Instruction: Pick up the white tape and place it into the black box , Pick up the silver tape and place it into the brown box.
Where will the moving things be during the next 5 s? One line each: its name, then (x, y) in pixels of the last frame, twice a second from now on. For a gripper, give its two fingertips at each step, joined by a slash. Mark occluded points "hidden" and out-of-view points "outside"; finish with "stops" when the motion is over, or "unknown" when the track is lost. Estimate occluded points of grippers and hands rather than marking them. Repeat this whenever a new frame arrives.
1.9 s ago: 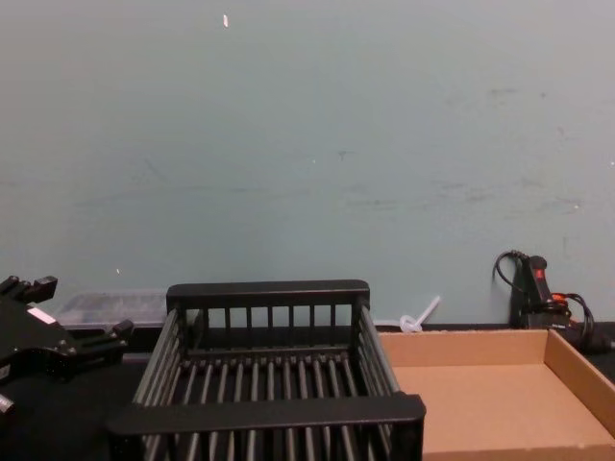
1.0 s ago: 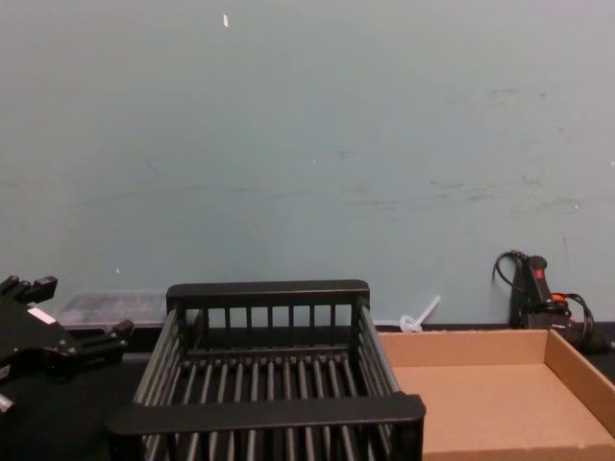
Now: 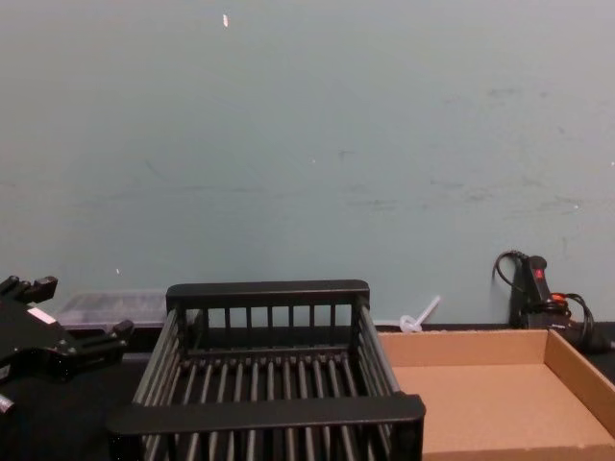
white tape roll: hidden hidden hidden (578, 423) (518, 365) (452, 343) (391, 332) (346, 325) (332, 324) (314, 387) (318, 423)
robot's right gripper: outside outside outside (608, 385)/outside (540, 324)/(547, 322) (472, 305)/(479, 302) (415, 295)/(422, 292) (369, 285)/(375, 282) (358, 286)/(364, 283) (354, 287)/(367, 281) (339, 294)/(377, 276)

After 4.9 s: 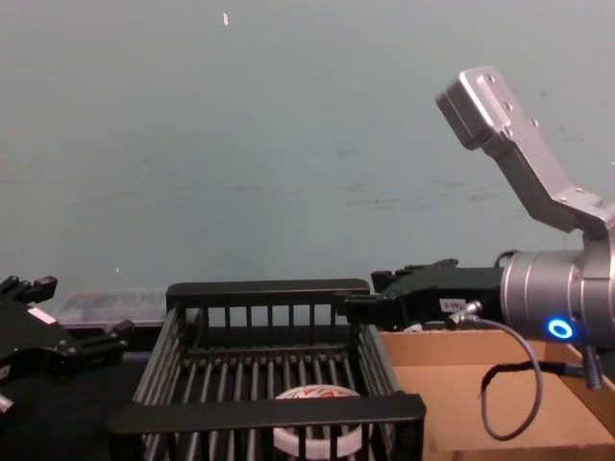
robot's right gripper: (341, 293)/(375, 277) (330, 299)/(388, 272) (347, 288)/(406, 262) (416, 298)/(471, 269) (474, 383)/(523, 337) outside/(527, 434) outside outside outside outside outside

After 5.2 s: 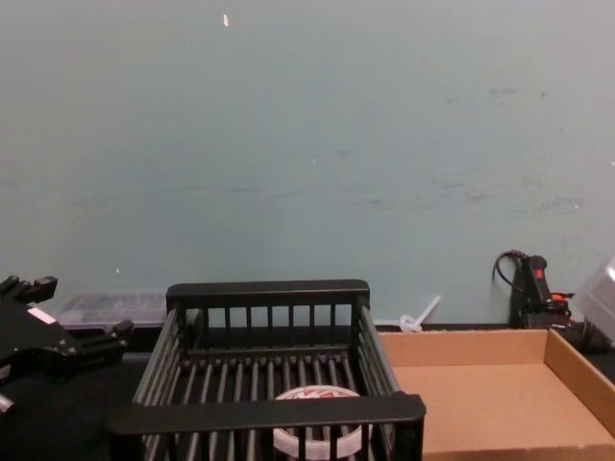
silver tape roll: hidden hidden hidden hidden (510, 364) (513, 360) (516, 367) (515, 419) stops
robot's right gripper: outside outside outside outside (511, 350)/(520, 345) (523, 324)/(533, 320) (524, 324)/(533, 320) (511, 328)/(538, 317) (516, 316)/(579, 291) (565, 303)/outside (583, 332)/outside

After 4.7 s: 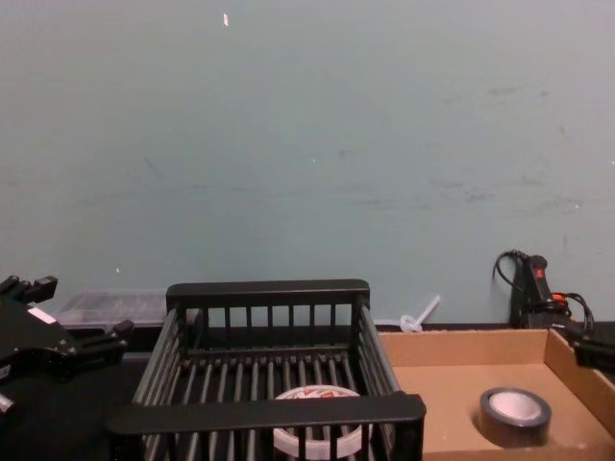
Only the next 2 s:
robot's right gripper: (572, 323)/outside (582, 332)/outside stops

